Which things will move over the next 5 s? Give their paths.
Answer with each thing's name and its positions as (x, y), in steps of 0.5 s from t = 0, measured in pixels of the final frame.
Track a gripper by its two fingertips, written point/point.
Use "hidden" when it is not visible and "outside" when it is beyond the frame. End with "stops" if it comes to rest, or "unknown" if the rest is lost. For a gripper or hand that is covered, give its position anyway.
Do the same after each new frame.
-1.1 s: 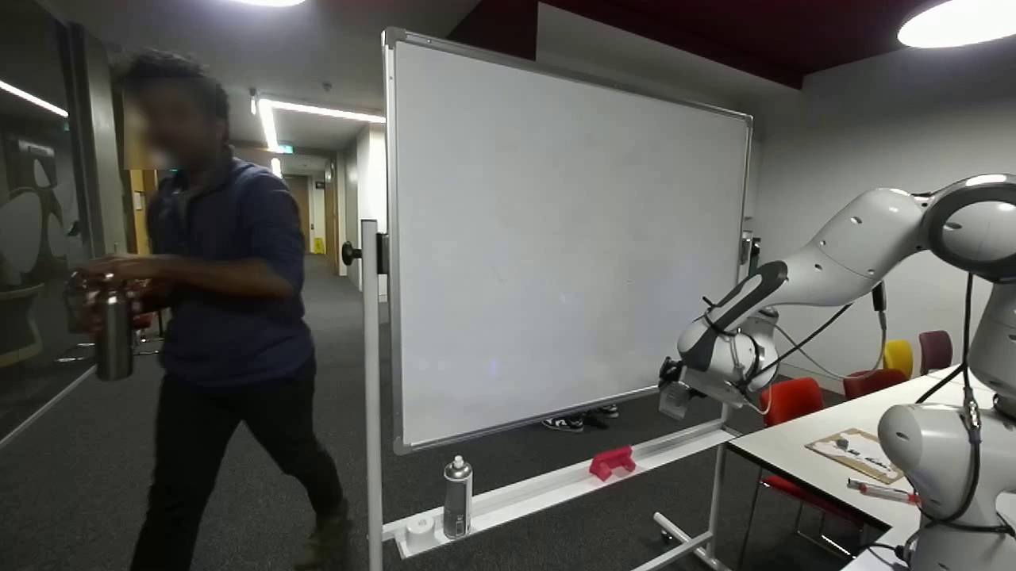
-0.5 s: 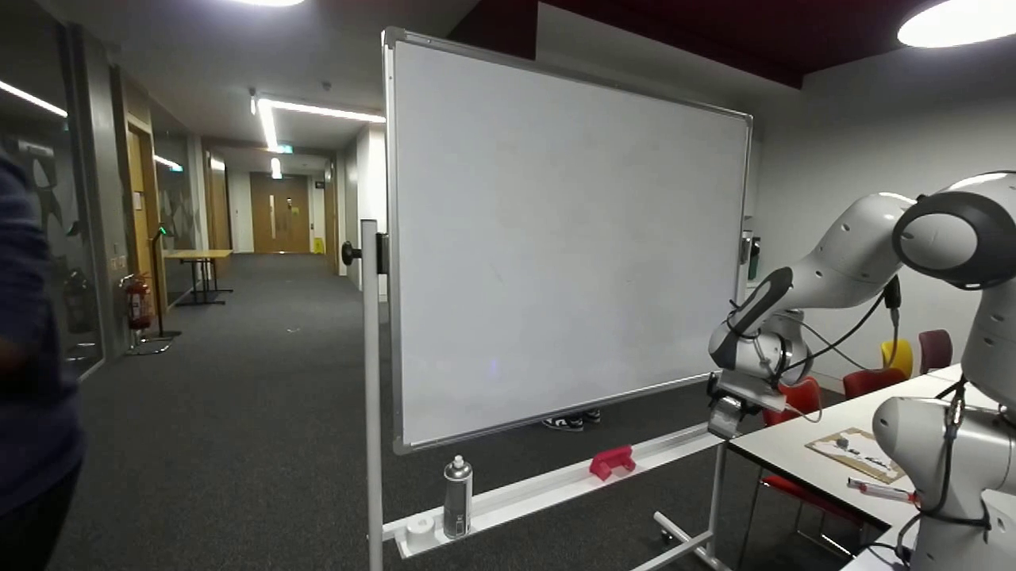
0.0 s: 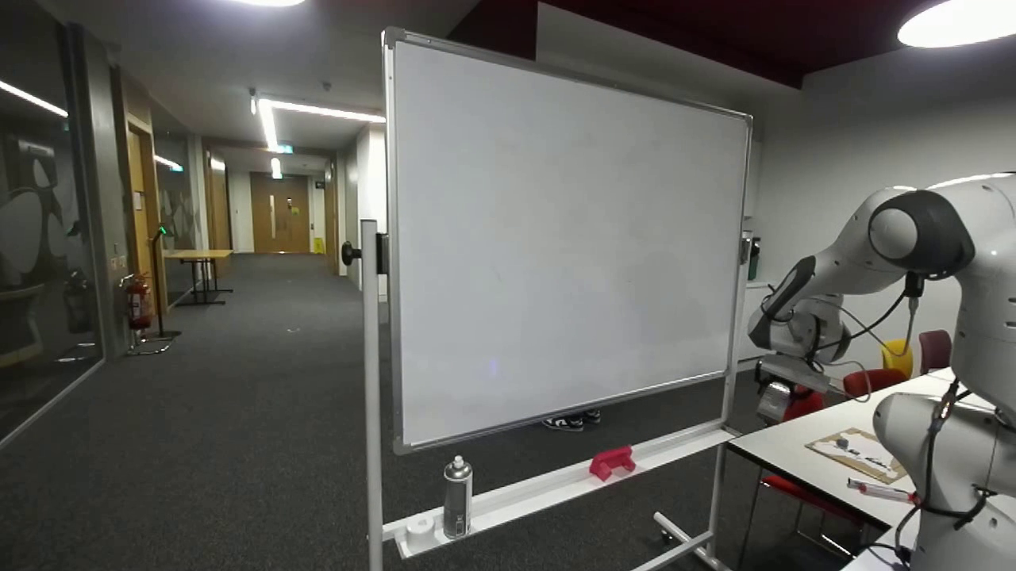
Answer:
grey whiteboard eraser: (775, 401) (783, 395) (783, 395) (812, 398) (817, 393) (815, 400) (816, 404) (816, 418) (811, 432) (806, 442) (803, 447)
gripper: (785, 406)/(762, 397) (793, 399)/(771, 390) (793, 400)/(771, 391) (827, 404)/(803, 395) (834, 398)/(811, 390) (829, 407)/(807, 398) (830, 411)/(808, 403) (831, 423)/(808, 415) (826, 437)/(805, 430) (821, 448)/(799, 441) (822, 447)/(791, 438)

